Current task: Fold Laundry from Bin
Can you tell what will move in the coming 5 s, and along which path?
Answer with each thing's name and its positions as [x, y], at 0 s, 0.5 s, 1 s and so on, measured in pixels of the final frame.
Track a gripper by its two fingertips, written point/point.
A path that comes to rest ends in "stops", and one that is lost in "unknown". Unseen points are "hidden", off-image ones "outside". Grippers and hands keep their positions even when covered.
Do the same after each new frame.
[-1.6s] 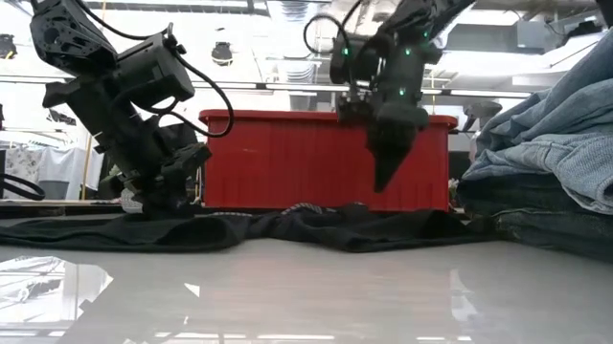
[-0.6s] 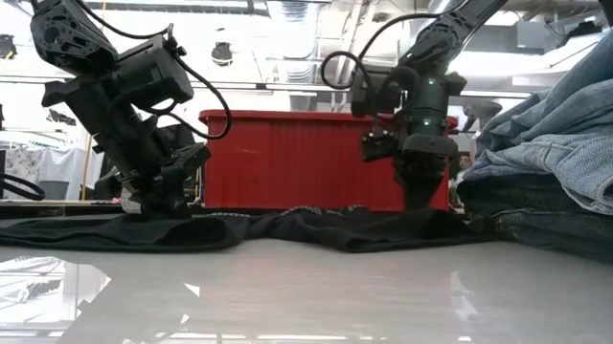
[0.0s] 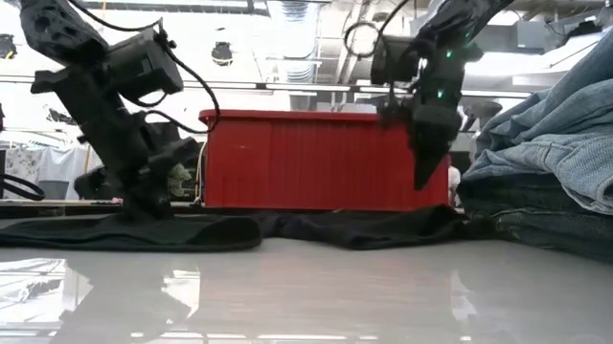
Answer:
black shorts: [246, 227] [243, 227] [241, 227] [241, 227] [241, 227] [237, 227] [230, 226] [231, 226] [234, 226] stops
robot's left gripper: [161, 225]/[161, 225] [164, 172]/[171, 169] [108, 186]/[135, 178] [107, 192]/[144, 181] [120, 212]/[156, 203] [126, 219]/[134, 217] [128, 219]/[128, 219] [133, 220]/[133, 220] [136, 218]/[136, 218] [145, 216]/[145, 216] [146, 216]/[146, 216]
robot's right gripper: [416, 202]/[416, 202] [392, 172]/[393, 173] [388, 189]/[390, 197] [390, 216]/[391, 225] [386, 214]/[389, 224] [337, 185]/[341, 190] [307, 140]/[307, 140] [130, 102]/[136, 109] outside outside/[8, 234] [49, 267]/[58, 265]

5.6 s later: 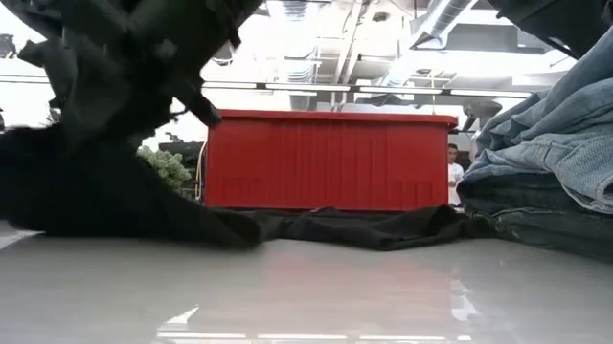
black shorts: [199, 211] [162, 200] [135, 194] [106, 184] [99, 184] [109, 189] [134, 195] [156, 198] [178, 201] [192, 203] [194, 203]
robot's left gripper: [125, 206]/[125, 206] [98, 165]/[98, 165] [96, 141]/[96, 141] [92, 89]/[92, 89] [89, 115]/[89, 115] [112, 134]/[112, 134] [133, 144]/[133, 144] [153, 142]/[153, 142] [172, 169]/[172, 169] [179, 174]/[182, 173] [168, 173]/[194, 166]
robot's right gripper: [61, 153]/[63, 153] outside outside outside outside [39, 23]/[41, 25] [127, 79]/[128, 80] [200, 107]/[201, 108] [206, 110]/[208, 110] [211, 112]/[213, 113] [214, 114]/[216, 115]

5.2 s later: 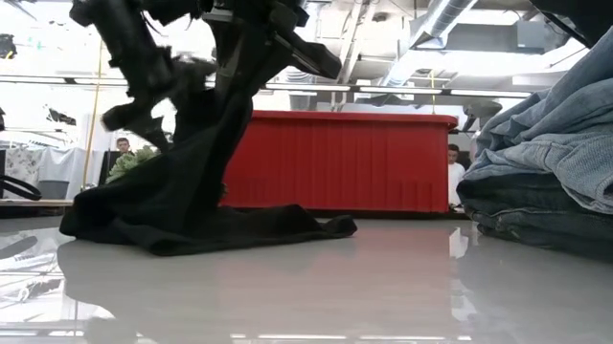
black shorts: [195, 203] [197, 203] [199, 204] [222, 207] [244, 211] [246, 221] stops
robot's left gripper: [173, 163]/[201, 151] [165, 170]/[178, 154] [149, 200]/[157, 193] [133, 226]/[133, 226] [131, 232]/[131, 232] [130, 233]/[131, 233] [132, 233]/[132, 233] [137, 231]/[137, 231] stops
robot's right gripper: [216, 115]/[219, 116] [220, 119]/[223, 120] [224, 124]/[227, 125] [253, 136]/[257, 137] [318, 148]/[326, 147] [277, 128]/[303, 130] [236, 167]/[256, 172] [229, 184]/[249, 194] [227, 199]/[243, 206] [221, 176]/[222, 177] [237, 174]/[241, 176]

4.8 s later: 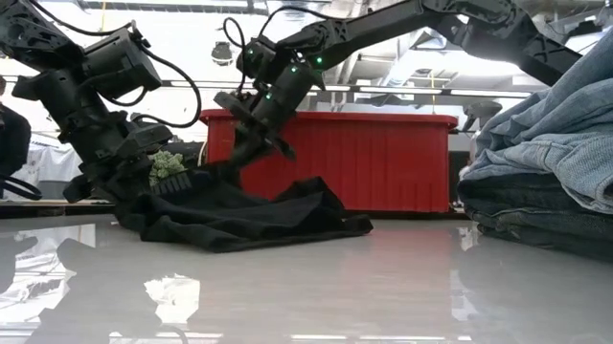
robot's left gripper: [140, 229]/[140, 229] [140, 229]/[140, 229] [137, 230]/[137, 230] [140, 229]/[140, 229] [145, 227]/[145, 227] [146, 226]/[146, 226] [147, 226]/[147, 226] [147, 226]/[147, 226] [147, 226]/[147, 226] [161, 213]/[161, 213] [162, 212]/[162, 212]
robot's right gripper: [228, 167]/[229, 167] [240, 170]/[247, 174] [269, 119]/[273, 129] [243, 123]/[242, 133] [245, 189]/[256, 194] [253, 229]/[264, 224] [267, 225]/[267, 225] [240, 165]/[241, 166] [213, 138]/[227, 169] [285, 118]/[291, 129] [282, 149]/[288, 160]

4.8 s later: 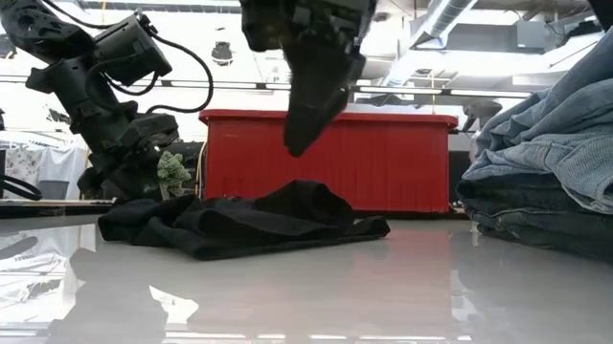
robot's left gripper: [162, 212]/[162, 212] [163, 211]/[163, 211] [160, 212]/[160, 212] [160, 213]/[160, 213] [160, 212]/[160, 212] [163, 211]/[163, 211] [163, 211]/[163, 211] [169, 207]/[169, 207] [169, 207]/[169, 207] [195, 179]/[195, 179] outside
robot's right gripper: [280, 143]/[287, 154] [277, 185]/[284, 187] [299, 195]/[300, 195] [343, 195]/[343, 194] [361, 195]/[362, 198] [284, 113]/[294, 125] [229, 177]/[243, 183] [226, 204]/[236, 208] [232, 183]/[232, 183] [258, 113]/[261, 120] outside

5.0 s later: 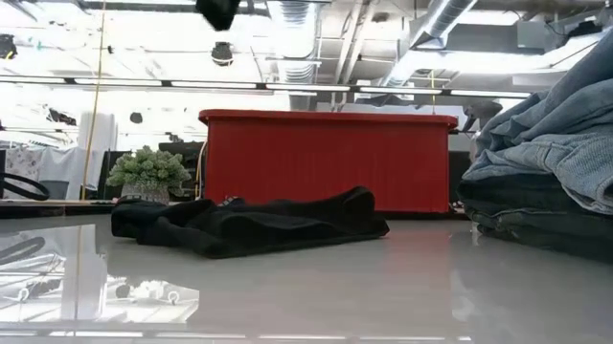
black shorts: [250, 224] [250, 224] [250, 224] [250, 224] [250, 224] [250, 223] [249, 222] [244, 222] [232, 221] [221, 221] [215, 221]
robot's left gripper: outside outside [243, 115]/[158, 118] [261, 168]/[184, 190] [252, 206]/[168, 233] [239, 245]/[185, 266] [218, 256]/[217, 257] [198, 258]/[198, 258] [149, 265]/[149, 265] [135, 266]/[135, 266] [145, 259]/[145, 259]
robot's right gripper: outside outside outside outside outside outside outside [391, 7]/[391, 7] [288, 95]/[288, 95] [236, 165]/[236, 166] [249, 215]/[249, 215]

